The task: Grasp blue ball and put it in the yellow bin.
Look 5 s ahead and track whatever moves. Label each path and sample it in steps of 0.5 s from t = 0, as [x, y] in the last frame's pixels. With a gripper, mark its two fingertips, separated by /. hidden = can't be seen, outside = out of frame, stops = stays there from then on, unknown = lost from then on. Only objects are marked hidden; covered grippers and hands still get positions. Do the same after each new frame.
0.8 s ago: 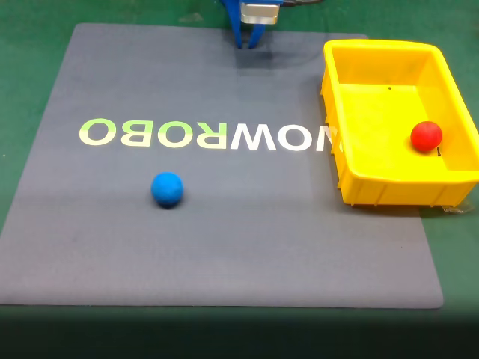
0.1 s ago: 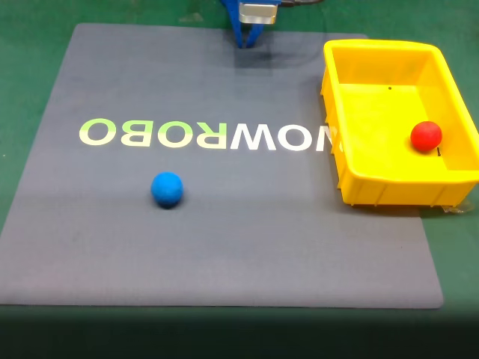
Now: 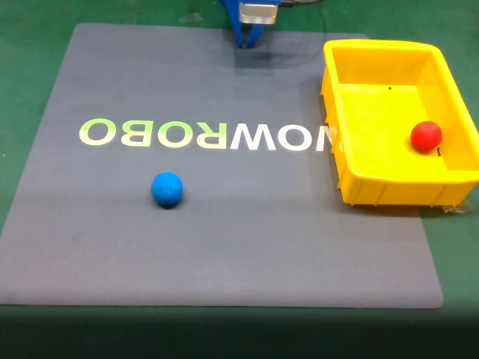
blue ball: [167, 188] [167, 188] [167, 188] [167, 188] [167, 188] [167, 188] [167, 188] [166, 188] [152, 188] [216, 129] [293, 61]
blue robot gripper: [240, 48]/[248, 47] [218, 29]/[258, 31] [192, 29]/[255, 34] [160, 79]/[224, 88] [142, 135]/[207, 144] [131, 166]/[198, 176] [135, 184]/[200, 194] [134, 191]/[189, 202] [138, 193]/[168, 201] [203, 139]/[232, 142] [277, 76]/[310, 75]

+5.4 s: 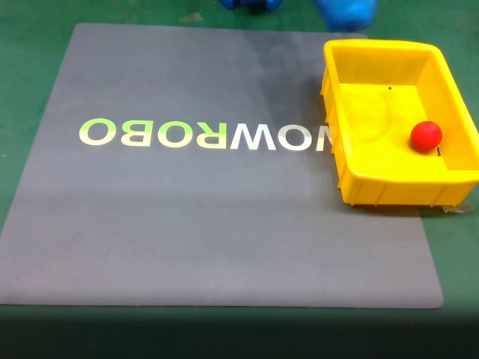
blue ball: [350, 10] [389, 9] [419, 28] [416, 99] [410, 85] stops
blue robot gripper: [332, 29]/[367, 25] [374, 25]/[413, 15] [406, 21]/[451, 5] [384, 21]/[438, 4] [313, 28]/[349, 21] [258, 48]/[266, 46] [241, 52]/[249, 51] [240, 48]/[248, 48] stops

